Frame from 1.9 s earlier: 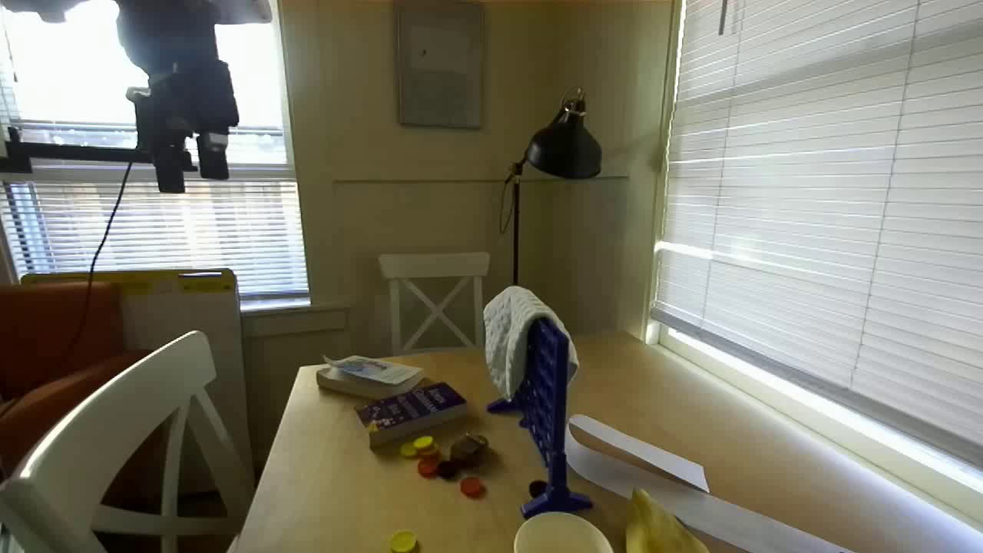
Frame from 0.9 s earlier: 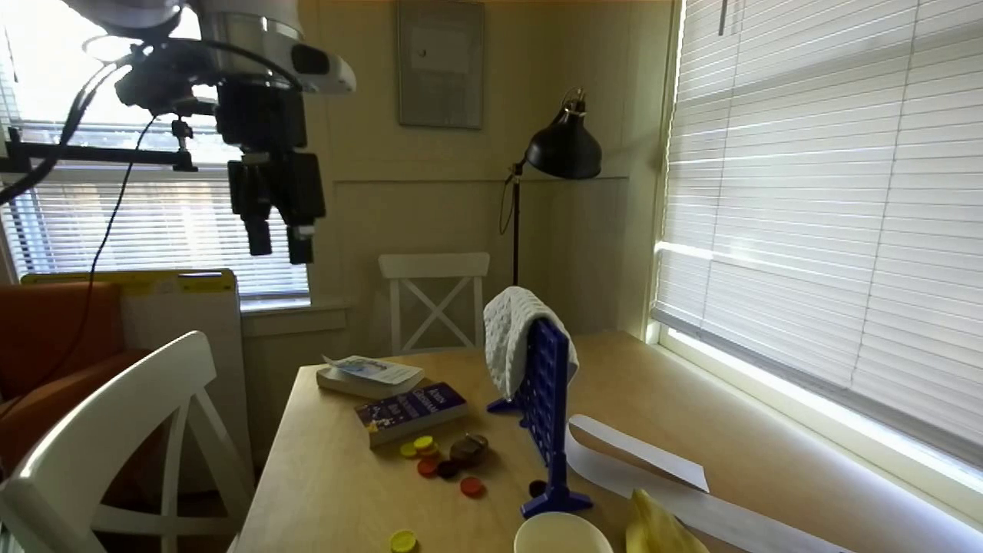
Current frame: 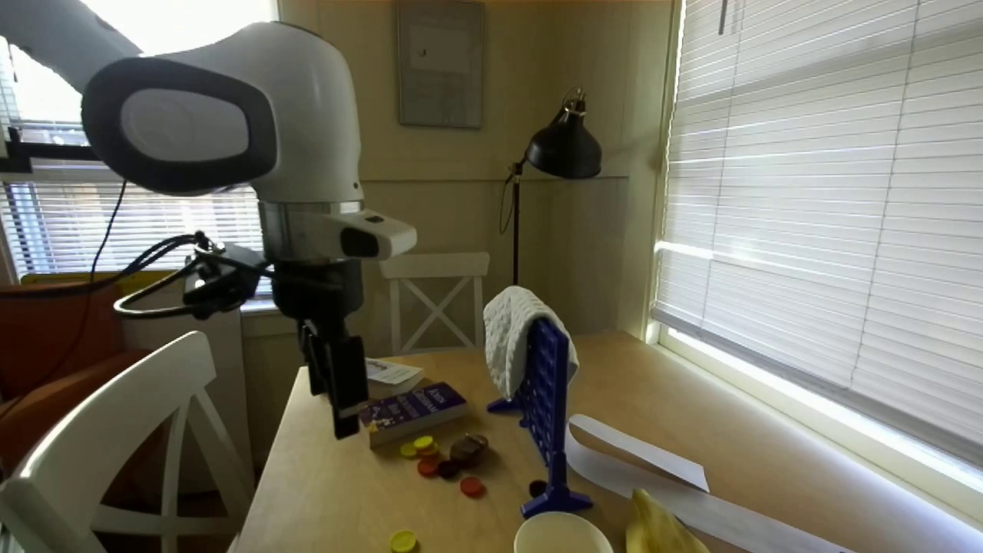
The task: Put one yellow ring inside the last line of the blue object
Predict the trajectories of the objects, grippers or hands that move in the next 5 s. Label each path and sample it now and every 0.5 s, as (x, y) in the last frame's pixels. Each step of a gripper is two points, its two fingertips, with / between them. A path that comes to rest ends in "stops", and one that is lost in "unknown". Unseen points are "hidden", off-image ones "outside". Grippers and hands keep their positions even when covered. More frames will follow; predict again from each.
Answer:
gripper: (347, 433)/(324, 395) (354, 430)/(330, 393) (397, 482)/(373, 437) (424, 548)/(400, 496) outside/(404, 519) outside/(406, 523) outside/(409, 530) outside/(394, 533) outside/(391, 528) outside/(391, 522) (415, 551)/(396, 518)

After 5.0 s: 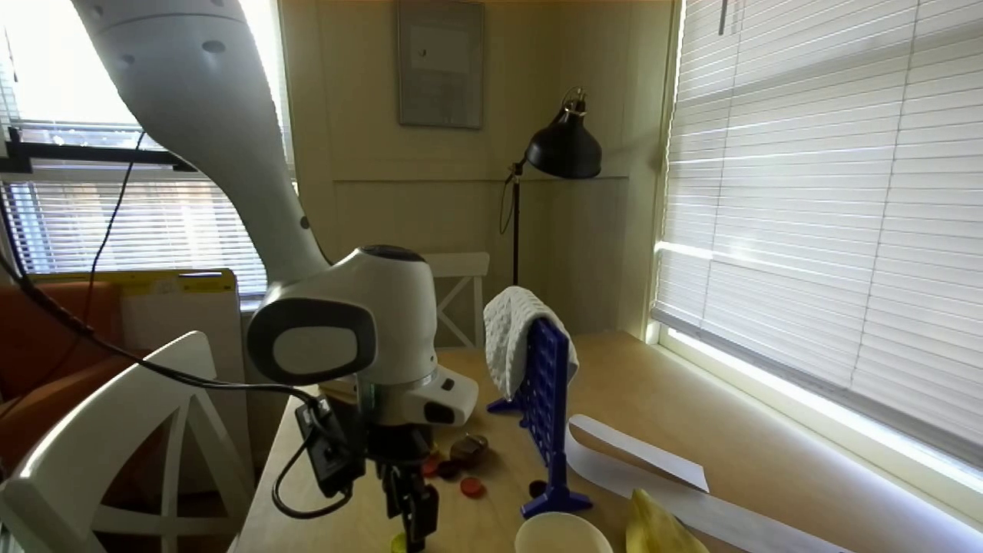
yellow ring: (404, 542) (404, 542) (407, 532) (429, 457) (459, 346) (493, 277) (522, 241) (536, 269) (542, 306) (547, 300) (555, 302)
gripper: (415, 551)/(396, 518) outside/(396, 524) outside/(399, 535) (425, 526)/(414, 509) (470, 354)/(459, 342) (506, 262)/(496, 252) (533, 236)/(524, 227) (552, 262)/(542, 254) (551, 309)/(542, 300) (555, 302)/(546, 294) (566, 295)/(557, 287)

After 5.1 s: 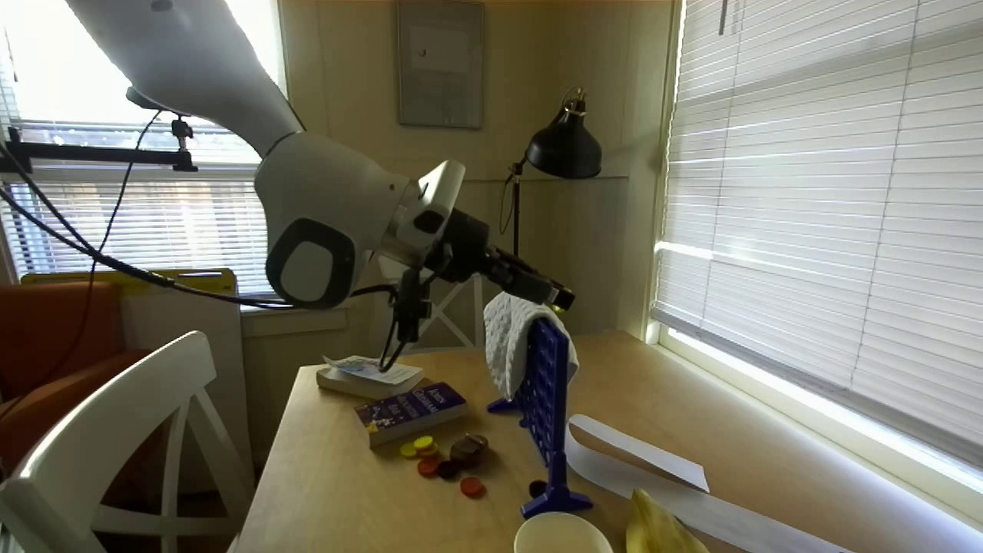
yellow ring: (558, 304) (556, 316) (555, 326) (555, 327) (555, 327) (555, 327) (557, 328) (561, 329) stops
gripper: (568, 301)/(559, 293) (566, 311)/(557, 304) (565, 323)/(555, 315) (564, 323)/(554, 316) (564, 324)/(554, 317) (565, 324)/(555, 317) (566, 324)/(556, 317) (570, 326)/(559, 319) (571, 323)/(548, 307) (573, 287)/(547, 269) (577, 247)/(547, 232)

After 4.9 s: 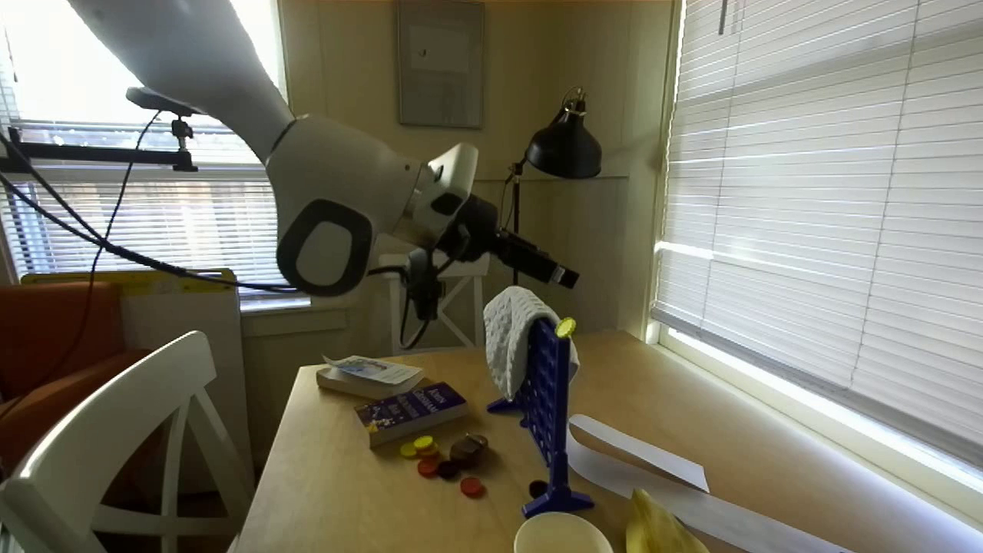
gripper: (572, 282)/(544, 263) (612, 214)/(576, 203) (609, 246)/(594, 242) (550, 192)/(550, 192) (557, 202)/(556, 202) (583, 252)/(583, 252) (591, 278)/(590, 278) (590, 294)/(590, 294) (589, 312)/(588, 312) (588, 319)/(588, 319) (587, 323)/(587, 323)

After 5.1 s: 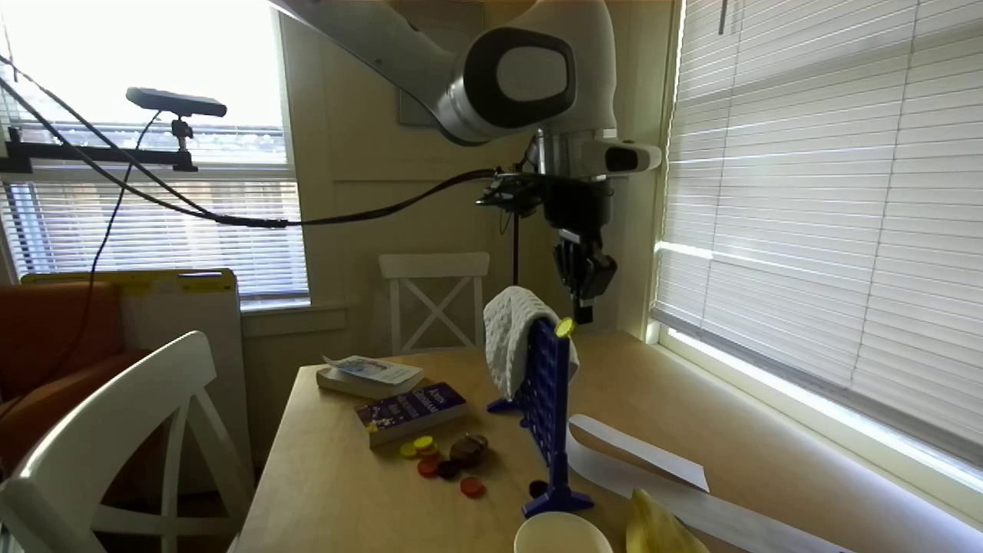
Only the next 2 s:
gripper: (585, 324)/(585, 324) (577, 324)/(577, 324) (579, 310)/(579, 310) (550, 213)/(536, 213) (531, 138)/(503, 149)

